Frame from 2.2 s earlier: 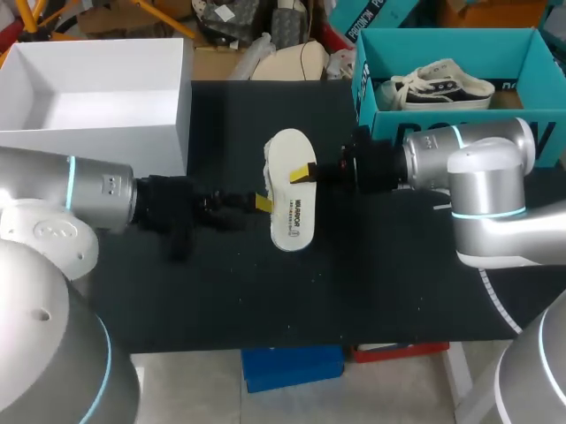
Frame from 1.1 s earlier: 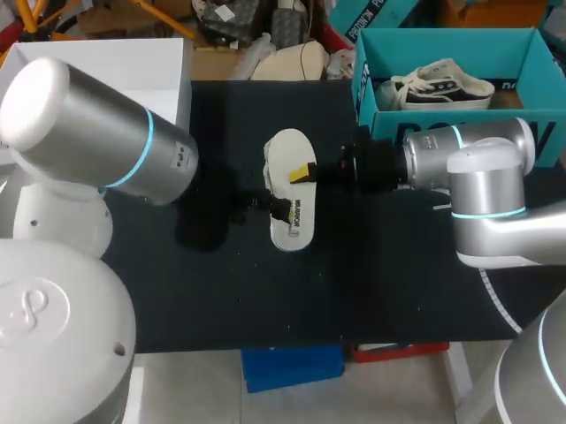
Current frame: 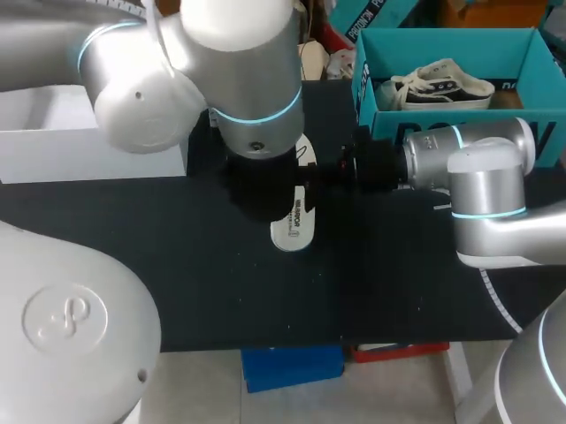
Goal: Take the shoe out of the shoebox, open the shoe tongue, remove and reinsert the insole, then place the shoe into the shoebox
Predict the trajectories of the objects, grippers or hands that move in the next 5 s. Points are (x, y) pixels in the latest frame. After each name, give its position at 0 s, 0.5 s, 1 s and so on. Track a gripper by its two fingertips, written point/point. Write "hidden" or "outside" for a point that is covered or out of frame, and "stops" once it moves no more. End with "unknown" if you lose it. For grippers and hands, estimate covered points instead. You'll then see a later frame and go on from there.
robot's left gripper: (307, 209)/(254, 209) (315, 196)/(264, 193) (317, 158)/(267, 156) (310, 131)/(262, 132) (312, 117)/(266, 123) (316, 127)/(268, 132) (318, 176)/(268, 180) (316, 201)/(264, 210) (293, 205)/(245, 221) (283, 211)/(240, 231) (275, 199)/(243, 225)

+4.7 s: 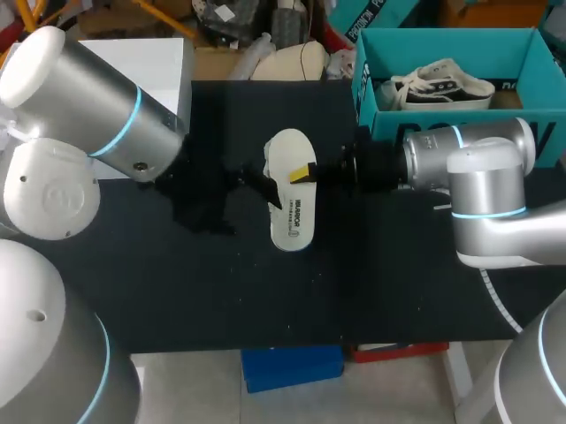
white insole with blue underside: (292, 189) (292, 189) (292, 189) (292, 189) (292, 189) (292, 189) (292, 189) (293, 190) (291, 199) (281, 215) (272, 230)
robot's left gripper: (281, 206)/(241, 230) (271, 200)/(244, 227) (264, 194)/(244, 223) (252, 203)/(247, 232) (261, 196)/(260, 220) (281, 196)/(281, 208) (292, 190)/(292, 199) (297, 190)/(297, 192) (295, 199)/(295, 201) (282, 232)/(281, 234) (275, 229)/(274, 231)
robot's right gripper: (288, 180)/(289, 181) (288, 180)/(289, 181) (288, 180)/(289, 181) (288, 180)/(289, 181) (288, 180)/(289, 181) (288, 180)/(289, 181) (288, 180)/(289, 181) (289, 180)/(289, 181) (297, 176)/(303, 191) (318, 186)/(337, 206) (319, 189)/(339, 208)

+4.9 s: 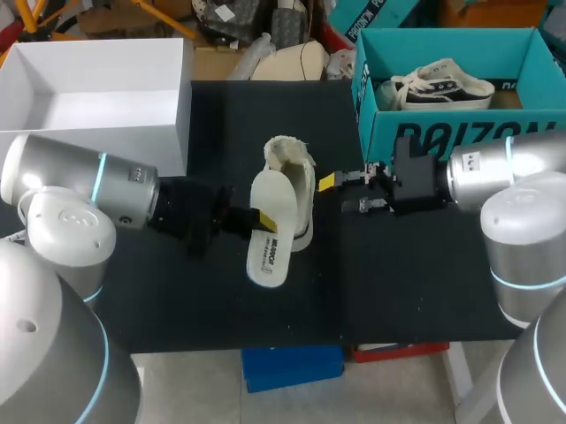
white insole with blue underside: (272, 228) (269, 238) (266, 247) (268, 239) (279, 225) (287, 213) (290, 208) (290, 204) (291, 201) stops
robot's left gripper: (275, 229)/(273, 231) (271, 245)/(270, 247) (270, 249)/(268, 251) (270, 243)/(268, 245) (282, 228)/(280, 230) (289, 215)/(287, 217) (302, 208)/(291, 219) (299, 213)/(282, 229) (289, 219)/(286, 222) (293, 211)/(290, 214) (294, 206)/(291, 208)
robot's right gripper: (320, 188)/(339, 207) (324, 210)/(350, 224) (337, 225)/(366, 234) stops

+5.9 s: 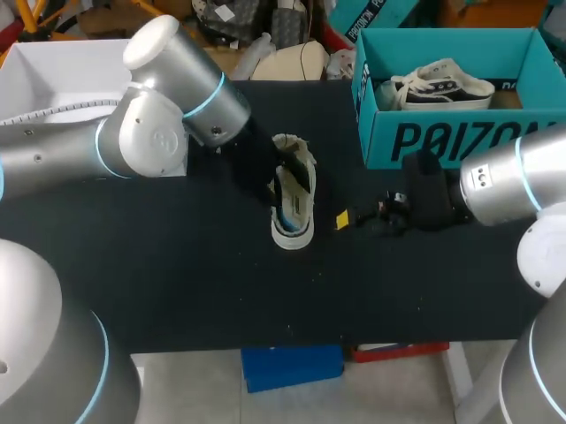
robot's left gripper: (310, 191)/(285, 204) (295, 200)/(279, 206) (293, 201)/(293, 201) (289, 212)/(289, 212) (293, 225)/(293, 225) (298, 182)/(298, 182) (276, 121)/(276, 121) (294, 109)/(294, 109) (295, 131)/(295, 131) (294, 161)/(294, 161) (304, 163)/(304, 163)

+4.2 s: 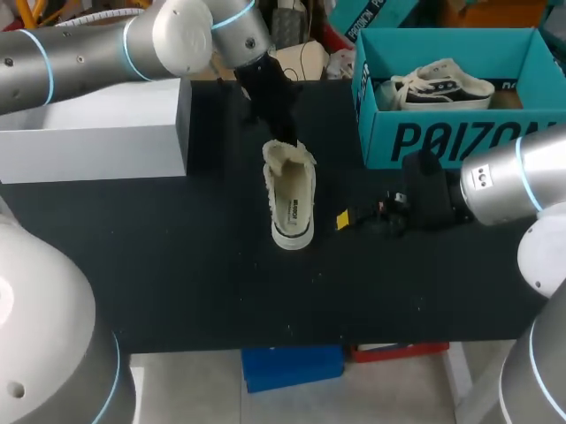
white insole with blue underside: (291, 194) (291, 194) (291, 194) (291, 194) (291, 194) (291, 194) (291, 194) (291, 194) (291, 194) (293, 188) (294, 153)
black and white canvas sneaker: (291, 192) (291, 192) (291, 192) (291, 192) (291, 192) (291, 192) (291, 192) (291, 192) (291, 192) (293, 185) (293, 148)
robot's left gripper: (295, 147)/(295, 147) (296, 168)/(296, 168) (299, 147)/(299, 147) (276, 161)/(276, 161) (286, 172)/(286, 172) (275, 159)/(264, 162) (271, 181)/(258, 183) (270, 192)/(259, 194) (274, 198)/(264, 199) (278, 192)/(277, 192) (279, 151)/(277, 151)

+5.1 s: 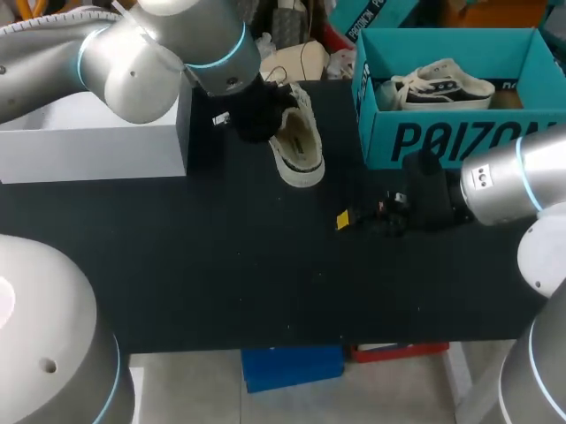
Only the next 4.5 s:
white insole with blue underside: (294, 140) (237, 93) hidden hidden hidden hidden hidden hidden hidden hidden
black and white canvas sneaker: (293, 133) (227, 86) (153, 73) (112, 75) (90, 80) (91, 95) (96, 109) (100, 121) (99, 128) (99, 134)
robot's left gripper: (274, 137)/(273, 138) (210, 94)/(209, 96) (142, 85)/(141, 87) (102, 91)/(102, 93) (88, 97)/(87, 98) (92, 109)/(91, 111) (98, 125)/(98, 126) (102, 129)/(101, 133) (105, 107)/(103, 115) (131, 96)/(115, 129)

